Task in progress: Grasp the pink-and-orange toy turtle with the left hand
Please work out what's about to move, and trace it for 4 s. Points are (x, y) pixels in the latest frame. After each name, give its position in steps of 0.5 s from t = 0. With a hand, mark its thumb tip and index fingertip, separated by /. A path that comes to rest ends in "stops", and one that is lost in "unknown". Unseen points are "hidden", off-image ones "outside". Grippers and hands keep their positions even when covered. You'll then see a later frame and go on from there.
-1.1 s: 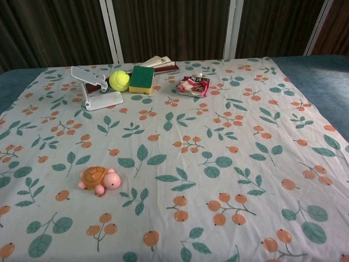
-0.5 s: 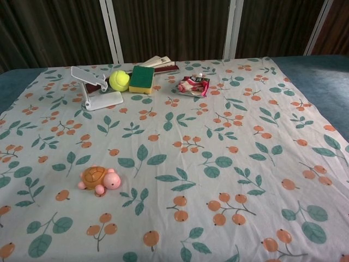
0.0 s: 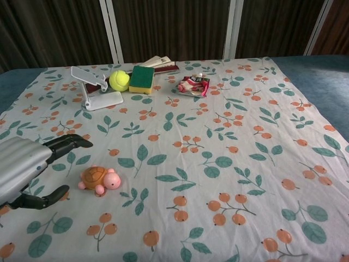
pink-and-orange toy turtle: (99, 180) (99, 180) (101, 183) (100, 175) (108, 176) (109, 177) (105, 180) (101, 180) (99, 183)
left five-fingered robot hand: (68, 187)/(92, 145) (84, 188)/(104, 161) (89, 189)/(98, 171) (87, 177)/(97, 164) (87, 187)/(108, 157) (99, 189)/(116, 168) (103, 183)/(110, 172) (99, 182)/(110, 166) (97, 187)/(116, 162)

